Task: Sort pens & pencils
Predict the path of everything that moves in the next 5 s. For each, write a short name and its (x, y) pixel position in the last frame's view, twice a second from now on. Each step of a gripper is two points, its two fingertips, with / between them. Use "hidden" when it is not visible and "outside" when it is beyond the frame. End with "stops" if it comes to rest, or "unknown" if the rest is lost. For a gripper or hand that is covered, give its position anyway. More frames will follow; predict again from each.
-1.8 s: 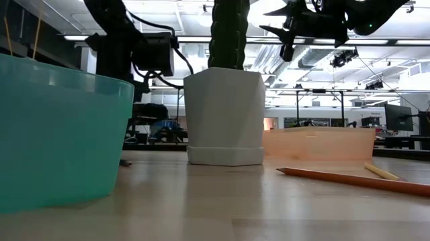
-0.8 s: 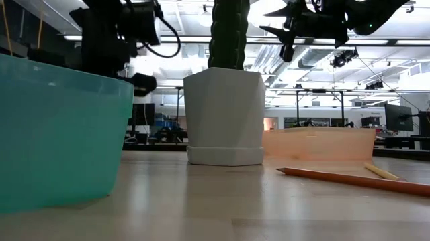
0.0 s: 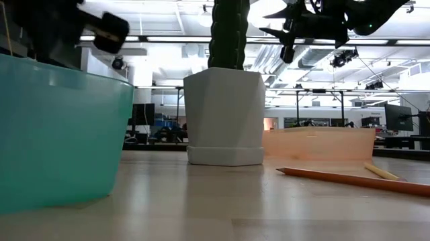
robot's left gripper: (45, 57)/(44, 57) outside (25, 92)/outside outside outside outside outside outside outside outside outside
robot's right gripper: (262, 18)/(260, 28) (261, 19)/(260, 28) (265, 10)/(263, 20) outside/(298, 5) outside/(326, 8) (383, 10)/(370, 27) (372, 41)/(356, 49) (372, 34)/(370, 50) (343, 94)/(357, 104) (346, 98)/(360, 108) (351, 134)/(364, 141)

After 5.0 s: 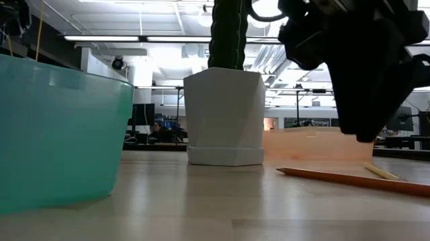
orange pencil: (360, 181) (360, 181) (360, 181) (360, 181) (360, 181) (370, 180) (373, 179) (360, 166) (311, 106) (262, 46) hidden
robot's right gripper: (351, 134)/(364, 141) (340, 149)/(351, 153) (324, 161)/(334, 165) (323, 163)/(332, 166) (332, 177)/(341, 179) (349, 179)/(357, 179) (352, 179)/(359, 179) (351, 177)/(352, 177) (283, 127)/(284, 128) (218, 54)/(219, 55) outside

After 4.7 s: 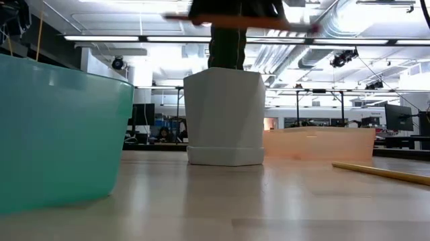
robot's right gripper: (199, 24)/(200, 25) outside outside outside outside outside outside outside outside outside outside

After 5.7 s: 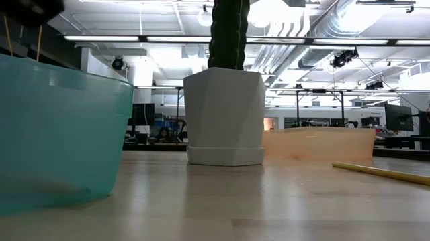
robot's right gripper: outside outside outside/(393, 13) (400, 35)/(418, 52) (371, 87)/(389, 93) (375, 126)/(395, 130) (382, 150)/(404, 153) (397, 165)/(420, 167) (404, 168)/(428, 170) (397, 168)/(421, 170) (388, 167)/(410, 169)

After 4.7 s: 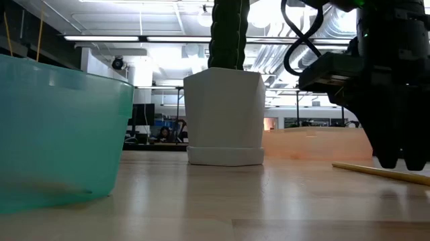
yellow pencil: (385, 173) (385, 173) (385, 173) (386, 171) (386, 171) (388, 172) (341, 121) (277, 53) hidden hidden hidden
robot's right gripper: (392, 167)/(415, 169) (386, 167)/(408, 168) (393, 174)/(416, 175) (415, 175)/outside (422, 180)/outside (425, 180)/outside (359, 144)/(361, 144) (258, 28)/(260, 30) outside outside outside

